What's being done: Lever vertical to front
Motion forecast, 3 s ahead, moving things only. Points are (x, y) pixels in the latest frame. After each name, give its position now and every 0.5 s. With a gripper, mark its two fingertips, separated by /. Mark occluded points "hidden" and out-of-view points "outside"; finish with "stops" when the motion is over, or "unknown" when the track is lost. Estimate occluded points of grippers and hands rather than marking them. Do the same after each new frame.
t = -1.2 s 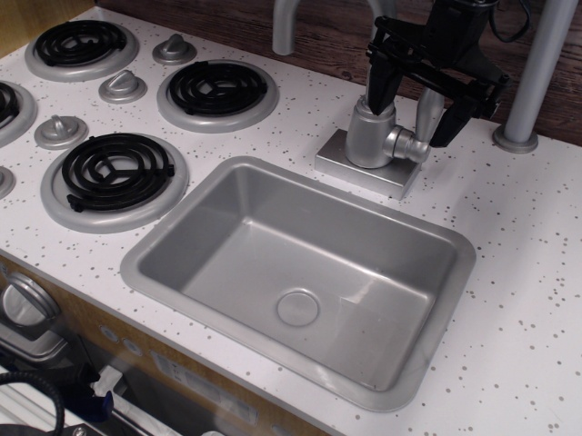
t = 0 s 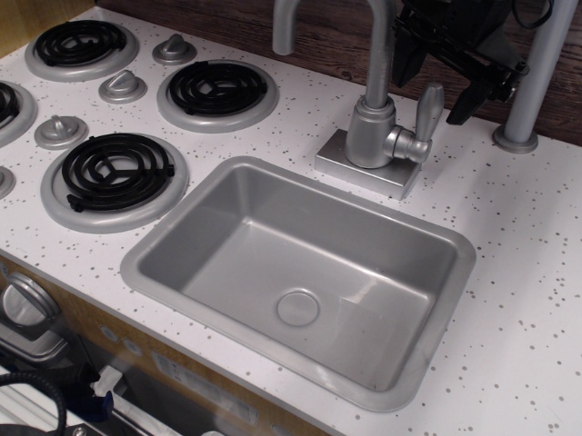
silver faucet lever: (425, 124) (425, 124) (425, 124) (422, 129) (415, 141) (408, 155) (402, 170)
black robot gripper: (397, 85)/(453, 123) (406, 89)/(458, 126) (415, 92)/(448, 115) (414, 100)/(439, 116) (403, 126)/(428, 139) (392, 154)/(418, 165) (382, 176)/(409, 186)

